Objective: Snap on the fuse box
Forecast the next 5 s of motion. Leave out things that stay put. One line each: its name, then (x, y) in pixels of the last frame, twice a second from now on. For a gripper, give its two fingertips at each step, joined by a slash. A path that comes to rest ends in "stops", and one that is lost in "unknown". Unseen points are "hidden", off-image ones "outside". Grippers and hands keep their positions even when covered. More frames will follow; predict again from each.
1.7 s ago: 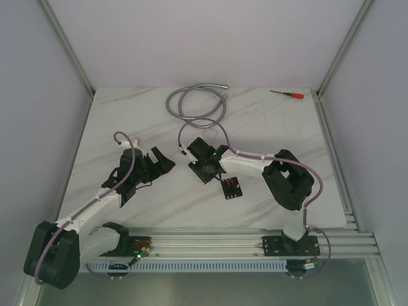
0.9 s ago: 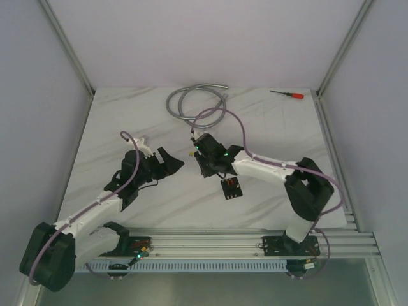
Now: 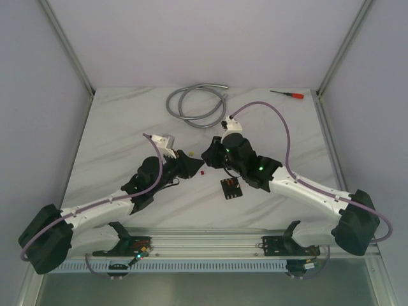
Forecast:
small blue fuse: hidden hidden hidden (208, 158) (213, 165) (214, 168) (215, 168) (222, 169) hidden hidden hidden
left gripper: (181, 150)/(204, 162) (194, 155)/(204, 161) (202, 156)/(204, 159) (207, 159)/(209, 161) (212, 165)/(213, 167) (213, 168)/(214, 170) (212, 165)/(214, 169) (197, 155)/(209, 165) (178, 146)/(196, 161) (171, 145)/(188, 160) (170, 145)/(187, 161)
right gripper: (201, 156)/(205, 161) (201, 155)/(205, 161) (204, 153)/(210, 162) (211, 152)/(215, 163) (217, 156)/(214, 165) (215, 162)/(214, 167) (215, 164)/(215, 167) (222, 166)/(223, 169) (231, 176)/(233, 179) (230, 182)/(233, 185) (224, 181)/(227, 184)

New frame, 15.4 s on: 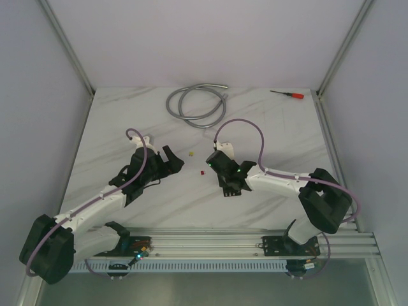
left gripper: (166, 146)/(184, 163) (166, 146)/(184, 163) (166, 146)/(184, 163) (166, 146)/(184, 163) (166, 146)/(184, 163) (165, 146)/(183, 162) (159, 147)/(178, 163) (150, 148)/(171, 164) stops
right gripper: (221, 183)/(226, 184) (221, 182)/(227, 182) (222, 180)/(228, 180) (220, 177)/(227, 178) (217, 181)/(225, 179) (210, 178)/(218, 181) (197, 162)/(207, 178) (188, 154)/(201, 175) (188, 157)/(200, 178) (189, 160)/(202, 180) (187, 162)/(203, 180)

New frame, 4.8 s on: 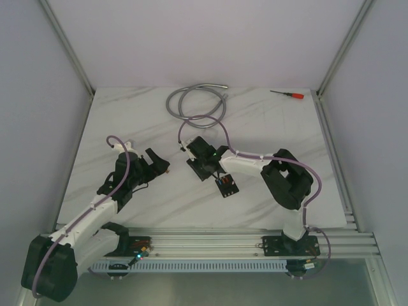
left gripper: (149, 149)/(170, 163) (149, 149)/(170, 164) (149, 149)/(170, 164) (150, 149)/(171, 164) (151, 149)/(172, 165) (152, 149)/(173, 165) (153, 149)/(175, 165) (156, 151)/(180, 165) (167, 156)/(193, 167) (182, 156)/(206, 166) (185, 155)/(205, 164)
right gripper: (187, 161)/(203, 180) (186, 162)/(203, 180) (186, 160)/(202, 179) (188, 160)/(203, 180) (190, 160)/(203, 180) (191, 160)/(203, 180) (192, 163)/(204, 180) (201, 172)/(206, 179) (203, 163)/(208, 170) (203, 159)/(207, 165) (202, 159)/(205, 165)

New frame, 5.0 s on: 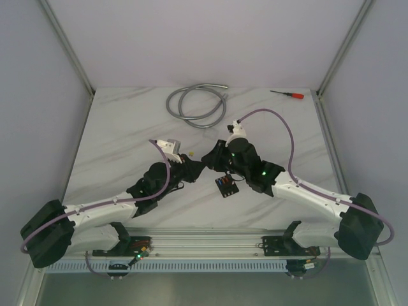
small red fuse: hidden hidden (200, 158) (210, 169) (214, 177) (215, 178) (217, 177) hidden hidden hidden hidden
left gripper: (186, 155)/(205, 164) (202, 162)/(204, 165) (200, 159)/(201, 162) (208, 169)/(210, 173) (214, 177)/(215, 180) (215, 178)/(216, 181) (206, 168)/(213, 178) (180, 152)/(198, 166) (177, 150)/(192, 168) stops
right gripper: (201, 159)/(205, 164) (200, 159)/(205, 164) (202, 160)/(212, 172) (218, 158)/(214, 167) (215, 171)/(217, 179) (215, 174)/(217, 179) (220, 175)/(221, 178) (235, 176)/(237, 180) (231, 178)/(235, 182) (227, 177)/(231, 181) (226, 177)/(230, 181)

